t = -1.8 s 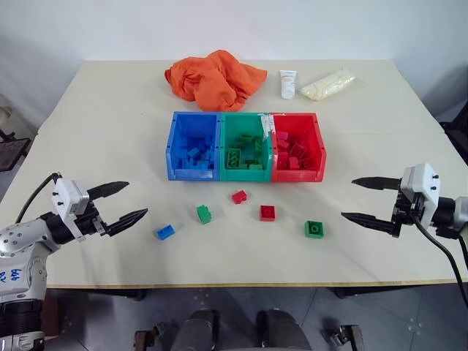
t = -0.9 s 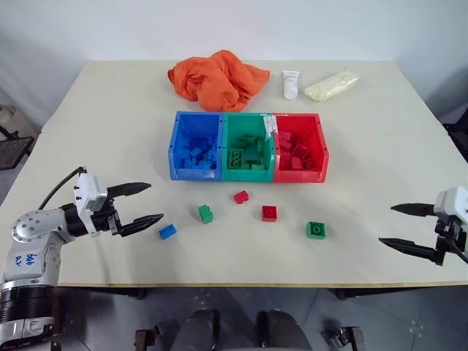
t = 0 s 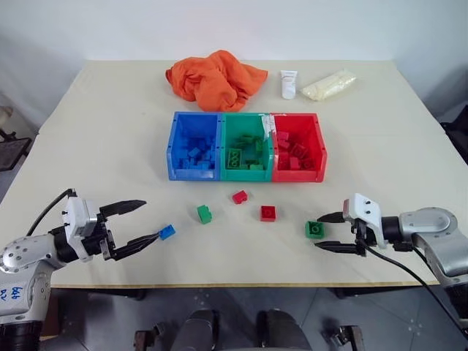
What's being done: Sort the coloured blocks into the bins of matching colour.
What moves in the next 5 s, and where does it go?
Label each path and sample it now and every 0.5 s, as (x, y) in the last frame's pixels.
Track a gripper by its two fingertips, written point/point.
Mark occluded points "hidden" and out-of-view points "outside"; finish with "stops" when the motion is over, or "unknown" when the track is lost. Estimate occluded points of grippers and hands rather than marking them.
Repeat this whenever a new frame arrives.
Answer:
dark green square block: (314, 230) (291, 176) (260, 132) (246, 148) (244, 152) (247, 152) (247, 152) (246, 152) (242, 152) (244, 152) (246, 152)
red square block: (268, 214) (265, 213) (264, 213) (263, 213) (264, 212) (265, 212) (265, 211) (283, 159) (284, 135) (281, 142) (284, 143)
left gripper: (146, 202)/(160, 234) (147, 197)/(162, 229) (147, 192)/(163, 223) (149, 187)/(166, 218) (153, 186)/(167, 217) (153, 190)/(166, 221) (150, 195)/(163, 227) (152, 197)/(163, 232) (155, 197)/(164, 233) (156, 193)/(166, 228) (153, 188)/(162, 221)
right gripper: (317, 219)/(314, 244) (296, 171)/(288, 190) (266, 132)/(257, 145) (256, 118)/(243, 146) (301, 168)/(293, 201) (287, 197)/(282, 228) (261, 201)/(257, 222) (282, 150)/(271, 166) (294, 112)/(278, 135) (304, 141)/(291, 172) (355, 187)/(347, 222)

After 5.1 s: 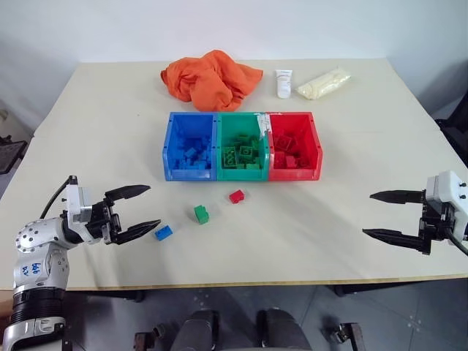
small red block: (236, 197) (237, 197) (236, 197) (233, 197) (233, 194) (279, 142) (283, 137) (293, 150) (300, 153) stops
left gripper: (151, 187)/(161, 220) (151, 188)/(162, 223) (147, 197)/(159, 233) (146, 198)/(160, 234) (145, 201)/(157, 238) (152, 192)/(162, 230) (159, 185)/(167, 222) (150, 188)/(162, 222) (113, 225)/(133, 254) (132, 215)/(152, 246) (191, 193)/(202, 222)
right gripper: (369, 196)/(362, 230) (286, 194)/(282, 226) (247, 188)/(242, 216) (233, 188)/(227, 211) (232, 187)/(228, 204) (283, 134)/(272, 150) (292, 117)/(276, 142) (301, 158)/(297, 192) (313, 172)/(313, 206) (306, 176)/(308, 211) (310, 183)/(309, 219)

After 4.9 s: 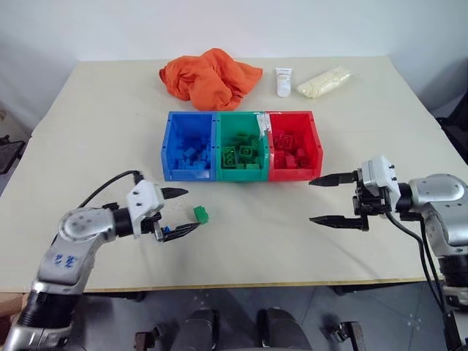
small green block: (200, 214) (204, 211) (217, 198) (244, 162) (254, 152) stops
small blue block: (163, 233) (165, 233) (167, 232) hidden (164, 232) (165, 231) (164, 232) (165, 232) (164, 233) (167, 214) (175, 188)
left gripper: (189, 192)/(200, 223) (199, 197)/(210, 219) (216, 186)/(227, 202) (240, 136)/(256, 154) (229, 125)/(247, 149) (161, 176)/(178, 205) (105, 216)/(121, 247) (149, 216)/(164, 245) (165, 215)/(176, 238) (170, 208)/(176, 216) (172, 177)/(183, 192)
right gripper: (309, 183)/(309, 219) (314, 186)/(311, 221) (321, 184)/(313, 219) (337, 167)/(323, 201) (340, 155)/(324, 190) (326, 152)/(315, 186) (314, 158)/(309, 194) (312, 174)/(312, 211) (312, 195)/(312, 233) (318, 192)/(317, 230) (320, 181)/(316, 219)

